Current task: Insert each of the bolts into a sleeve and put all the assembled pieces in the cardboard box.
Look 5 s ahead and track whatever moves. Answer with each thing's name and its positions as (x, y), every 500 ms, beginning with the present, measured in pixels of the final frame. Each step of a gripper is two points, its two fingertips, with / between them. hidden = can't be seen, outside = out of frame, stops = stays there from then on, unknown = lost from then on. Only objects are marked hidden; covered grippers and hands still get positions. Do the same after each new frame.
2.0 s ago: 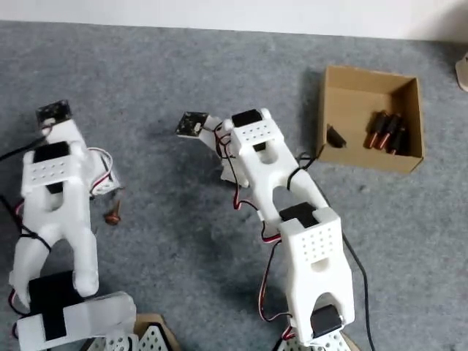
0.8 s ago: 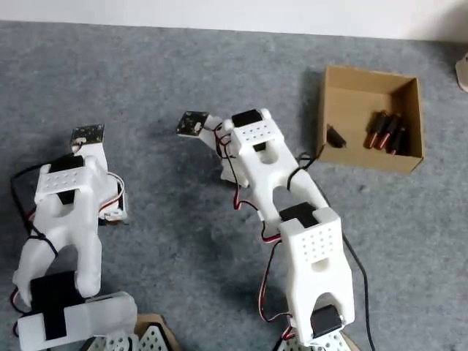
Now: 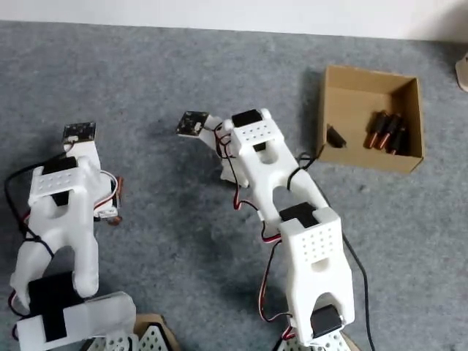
copper bolt: (117, 201) (121, 200) (117, 200) (112, 192) (107, 173) (101, 163) (96, 156) stops
left gripper: (94, 212)/(117, 215) (105, 212)/(132, 221) (103, 212)/(128, 210) (103, 203)/(123, 193) (105, 178)/(117, 168) (100, 168)/(119, 154) (95, 160)/(120, 146) (86, 153)/(106, 164) (80, 154)/(93, 174) (82, 155)/(91, 177) (75, 146)/(81, 155)

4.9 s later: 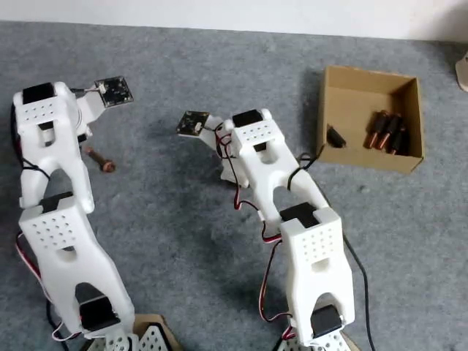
left gripper: (75, 146)/(80, 157) (77, 148)/(88, 148) (91, 161)/(104, 161) (101, 173)/(111, 167) (97, 177)/(106, 161) (91, 171)/(98, 155) (90, 168)/(94, 150) (91, 167)/(93, 149) (98, 167)/(97, 149) (98, 162)/(97, 145) (91, 159)/(96, 143)

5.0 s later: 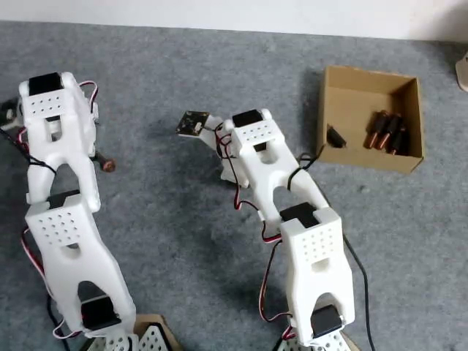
copper bolt: (96, 156) (96, 156) (95, 157) (94, 158) (91, 159) (93, 159) (99, 159) (105, 160) (109, 165) (114, 168) (116, 170)
left gripper: (91, 159)/(96, 143) (80, 149)/(104, 132) (80, 164)/(104, 152) (83, 168)/(107, 160) (86, 166)/(102, 160) (91, 165)/(103, 158) (99, 165)/(110, 158) (106, 165)/(116, 158) (113, 169)/(114, 160) (118, 169)/(114, 161) (120, 170)/(114, 161)

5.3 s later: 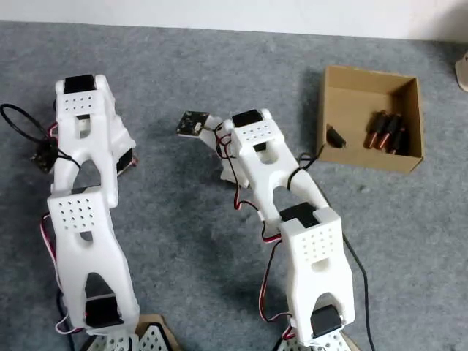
copper bolt: (117, 173) (117, 173) (117, 173) (117, 173) (117, 173) (118, 172) (120, 171) (123, 163) (126, 156) (130, 140) (125, 148)
left gripper: (119, 171)/(113, 160) (94, 155)/(88, 140) (88, 148)/(103, 141) (105, 144)/(117, 156) (113, 157)/(129, 175) (116, 161)/(133, 180) (118, 164)/(137, 186) (120, 158)/(134, 171) (122, 151)/(131, 157) (125, 142)/(135, 145) (120, 142)/(131, 143)
right gripper: (240, 177)/(249, 167) (240, 177)/(249, 167) (240, 177)/(249, 167) (240, 177)/(249, 167) (240, 177)/(249, 167) (240, 177)/(249, 167) (240, 177)/(249, 167) (239, 176)/(248, 167) (238, 175)/(248, 167) (241, 190)/(251, 181) (241, 182)/(252, 173)

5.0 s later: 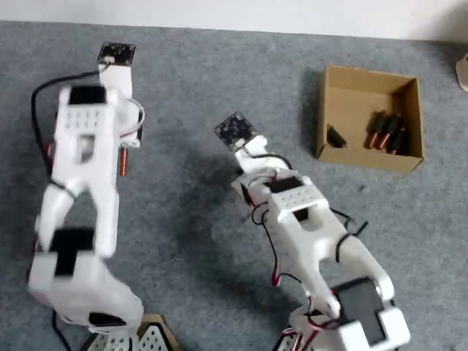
copper bolt: (125, 148) (151, 147) (171, 141) (190, 135) (206, 138) (221, 147) (222, 137) (232, 151) (233, 158) (239, 166) (239, 176)
black sleeve: hidden hidden hidden (274, 184) (268, 186) (257, 191) (254, 192) (255, 193) (256, 194) stops
left gripper: (120, 142)/(131, 143) (147, 139)/(158, 140) (165, 134)/(176, 133) (183, 129)/(195, 126) (198, 132)/(209, 127) (212, 140)/(222, 135) (212, 129)/(224, 123) (223, 142)/(236, 136) (225, 148)/(237, 143) (230, 158)/(243, 153) (231, 171)/(245, 166)
right gripper: (241, 182)/(252, 173) (244, 183)/(256, 174) (252, 185)/(266, 176) (261, 187)/(275, 177) (257, 190)/(273, 179) (246, 192)/(262, 181) (244, 194)/(260, 182) stops

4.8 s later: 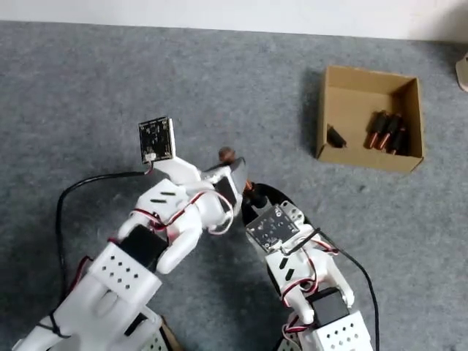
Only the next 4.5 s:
copper bolt: (238, 170) (241, 185) (250, 188) (265, 187) (265, 187) hidden hidden (345, 119) (359, 103) hidden
black sleeve: (255, 196) (257, 197) (259, 197) (268, 194) (267, 194) hidden hidden hidden hidden hidden
left gripper: (230, 163)/(243, 158) (233, 183)/(248, 178) (243, 185)/(258, 183) (235, 184)/(286, 193) (226, 175)/(286, 184) (214, 169)/(274, 169) (209, 166)/(270, 164) (209, 166)/(269, 164) stops
right gripper: (244, 197)/(260, 184) (246, 197)/(261, 184) (249, 197)/(263, 184) (258, 194)/(274, 181) (257, 195)/(273, 182) (271, 202)/(286, 192) (291, 187)/(306, 177) (324, 147)/(339, 139) (354, 108)/(369, 106) (361, 107)/(379, 108)

